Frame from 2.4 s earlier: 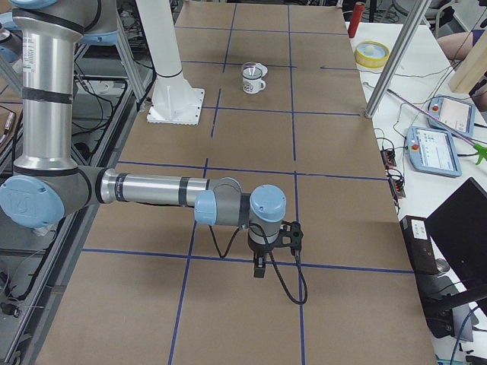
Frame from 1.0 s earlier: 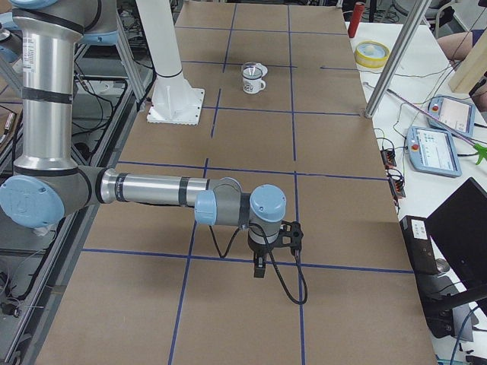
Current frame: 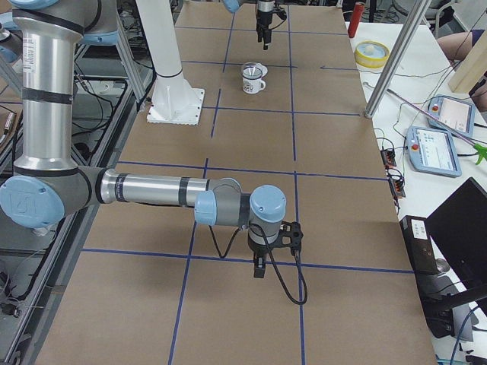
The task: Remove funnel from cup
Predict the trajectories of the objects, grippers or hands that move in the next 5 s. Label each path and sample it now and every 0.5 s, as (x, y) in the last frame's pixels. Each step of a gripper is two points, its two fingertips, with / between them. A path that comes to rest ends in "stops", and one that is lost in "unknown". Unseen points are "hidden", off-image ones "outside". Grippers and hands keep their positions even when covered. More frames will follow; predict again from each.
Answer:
clear glass funnel: (252, 71) (252, 71) (252, 71) (250, 72) (249, 73) (252, 66) (263, 61) (286, 60) (310, 60) (317, 66) (319, 74)
robot's left gripper: (259, 45)/(264, 51) (251, 61)/(256, 71) (251, 70)/(254, 79) (249, 76)/(251, 83) (249, 80)/(249, 80) (252, 74)/(252, 75) (262, 63)/(262, 63) (289, 46)/(289, 46) (316, 56)/(316, 56) (329, 62)/(329, 62) (327, 70)/(327, 69)

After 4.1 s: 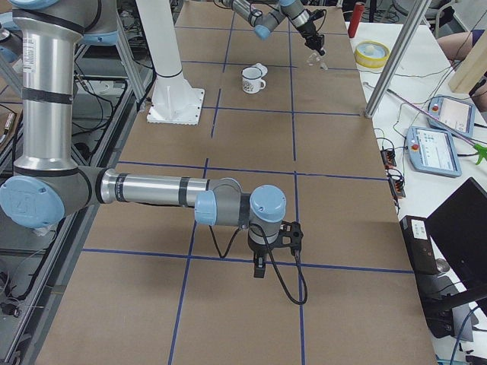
clear glass funnel: (316, 60) (318, 68) (319, 76) (312, 76) (306, 77) stops
robot's left gripper: (321, 58)/(321, 57) (330, 64)/(330, 63) (324, 72)/(324, 71) (313, 68)/(314, 68) (309, 73)/(310, 73) (307, 73)/(311, 71) (287, 59)/(296, 59) (271, 52)/(279, 57) (263, 61)/(270, 67) (254, 68)/(260, 74) (253, 69)/(257, 74)

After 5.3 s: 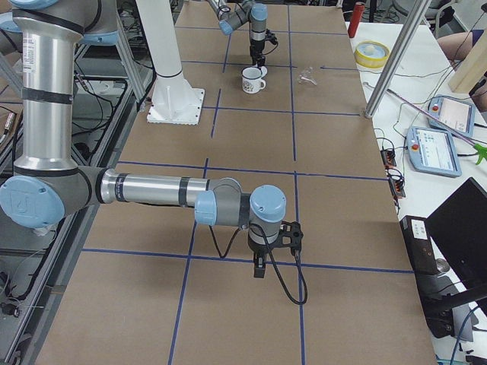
robot's left gripper: (253, 68)/(257, 74) (253, 68)/(258, 73) (255, 69)/(258, 72) (257, 64)/(260, 66) (258, 55)/(261, 58) (252, 60)/(255, 63) (250, 65)/(253, 68) (248, 67)/(251, 70) (248, 68)/(251, 71) (246, 65)/(252, 72) (246, 61)/(253, 70)

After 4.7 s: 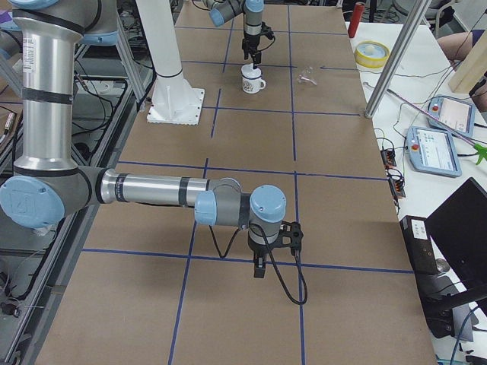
robot's left gripper: (245, 63)/(253, 71) (246, 61)/(253, 70) (241, 65)/(248, 74) (239, 66)/(246, 75) (239, 66)/(245, 75) (240, 65)/(246, 74) (242, 65)/(248, 74) (248, 64)/(254, 72) (250, 65)/(256, 73) (250, 67)/(256, 75) (255, 59)/(262, 66)

